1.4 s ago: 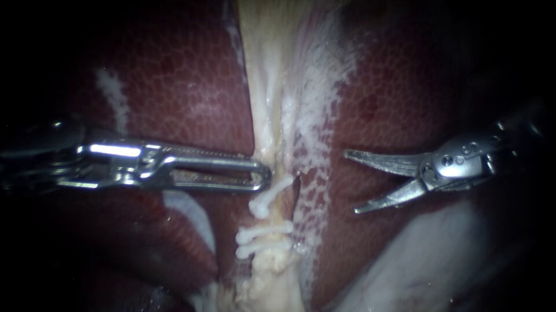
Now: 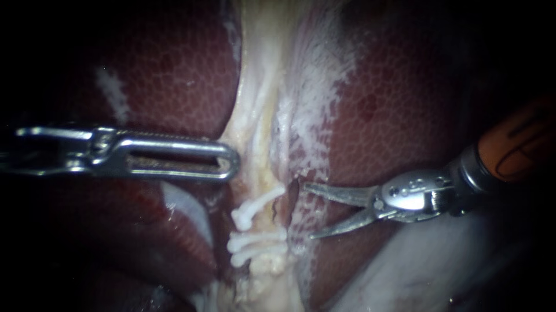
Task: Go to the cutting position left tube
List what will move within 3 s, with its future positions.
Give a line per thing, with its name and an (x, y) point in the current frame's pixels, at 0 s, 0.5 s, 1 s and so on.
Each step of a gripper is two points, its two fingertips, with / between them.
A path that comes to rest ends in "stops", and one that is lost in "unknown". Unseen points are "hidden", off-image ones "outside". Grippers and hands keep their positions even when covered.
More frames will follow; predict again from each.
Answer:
pale tube with white clips: (260, 197) (257, 196) (254, 195) (252, 192) stops
left gripper: (240, 159)/(238, 166) (234, 157)/(232, 164) (227, 155)/(226, 162) (224, 150)/(222, 157) (224, 146)/(222, 153) (227, 148)/(225, 155) (229, 151)/(227, 158)
right gripper: (304, 185)/(310, 237) (288, 195)/(286, 243) (272, 205)/(262, 250) (262, 210)/(252, 257) (252, 211)/(245, 260) (239, 209)/(231, 255) (234, 206)/(227, 249)

